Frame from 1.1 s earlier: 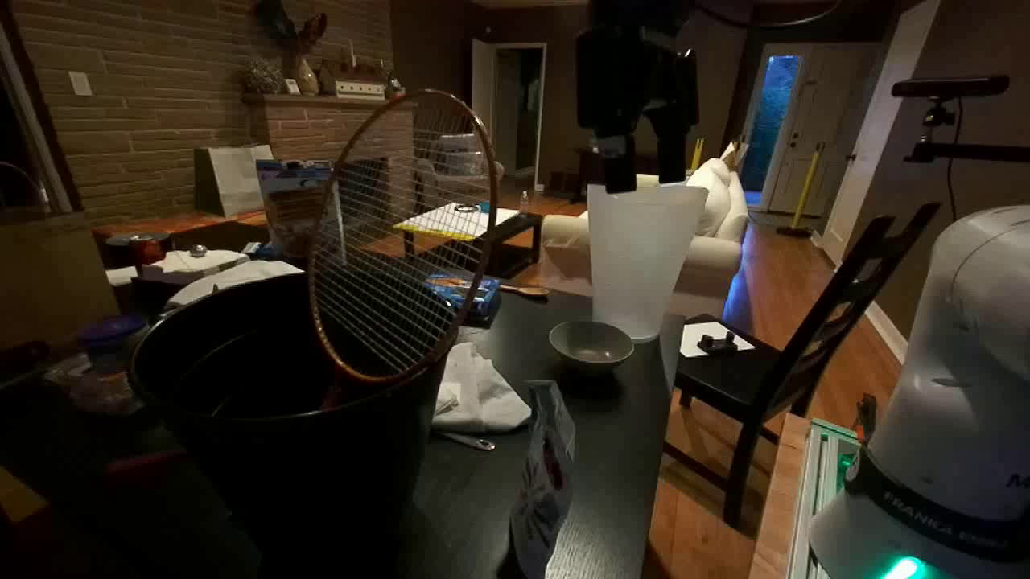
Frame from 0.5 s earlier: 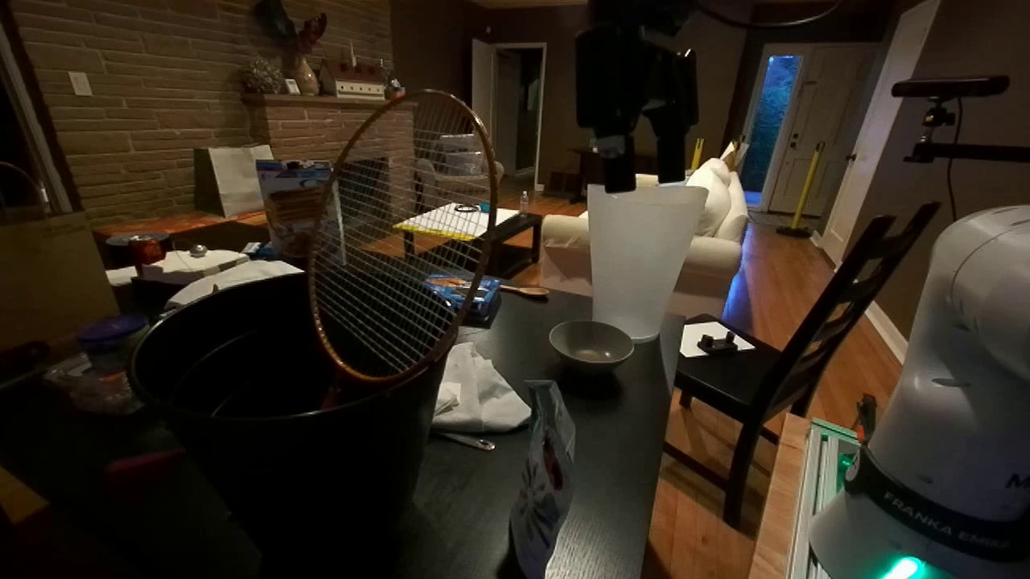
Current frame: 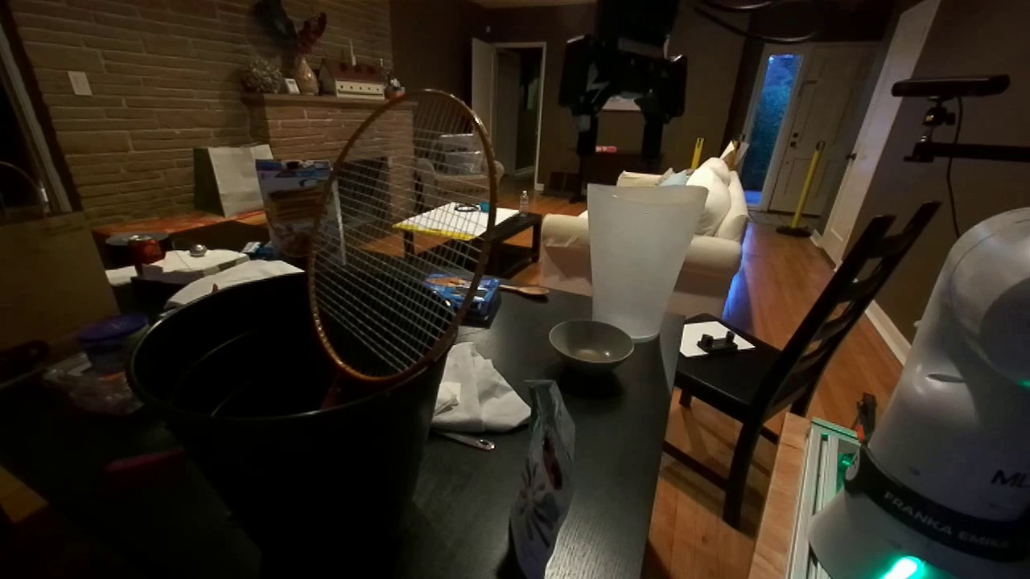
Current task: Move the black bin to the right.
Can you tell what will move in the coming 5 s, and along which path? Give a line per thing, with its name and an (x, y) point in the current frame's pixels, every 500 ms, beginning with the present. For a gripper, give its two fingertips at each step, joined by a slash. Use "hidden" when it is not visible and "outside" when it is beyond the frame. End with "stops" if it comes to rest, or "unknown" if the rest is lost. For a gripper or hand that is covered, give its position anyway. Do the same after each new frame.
gripper: (648, 159)/(590, 158) (629, 202)/(573, 194) (614, 222)/(557, 213) (507, 255)/(444, 228) (487, 272)/(421, 246) (462, 280)/(407, 237) (474, 307)/(423, 261) (468, 327)/(415, 285) (453, 340)/(394, 311) (442, 334)/(400, 334) (423, 320)/(412, 320)

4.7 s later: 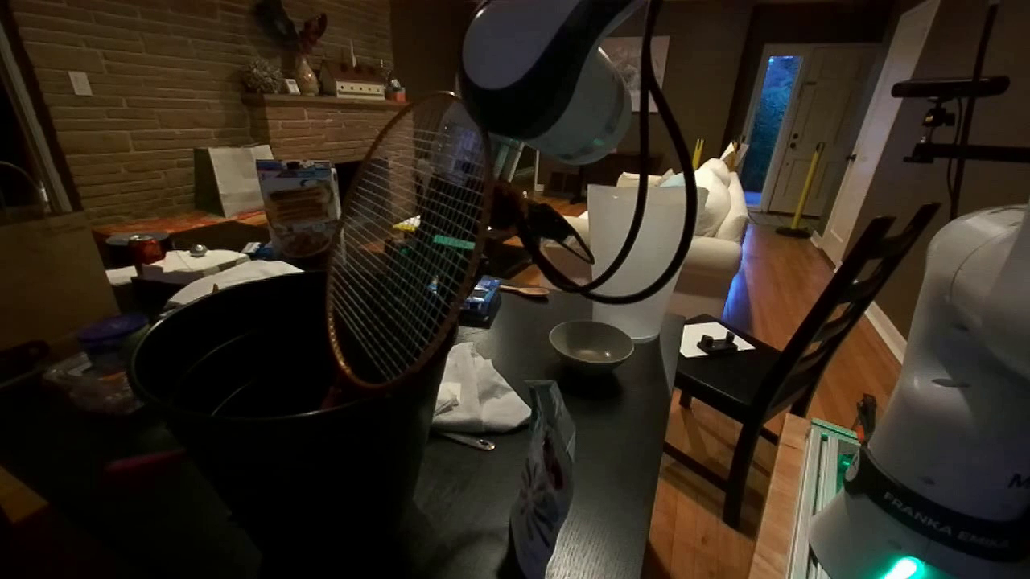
black plastic bin: (296, 412) (275, 384) (283, 308) (364, 138) (403, 167) (426, 189) (427, 216) (407, 224) (387, 237) (373, 255) (369, 270)
copper badminton racket: (407, 248) (402, 212) (406, 153) (437, 49) (476, 84) (483, 101) (480, 124) (446, 139) (418, 153) (401, 169) (397, 183)
gripper: (434, 325)/(406, 326) (418, 324)/(414, 324) (420, 233)/(417, 232) (485, 107)/(482, 105) (496, 145)/(493, 143) (504, 166)/(502, 164) (501, 186)/(499, 185) (473, 195)/(470, 194) (452, 210)/(449, 209) (438, 218)/(436, 217) (438, 231)/(435, 230)

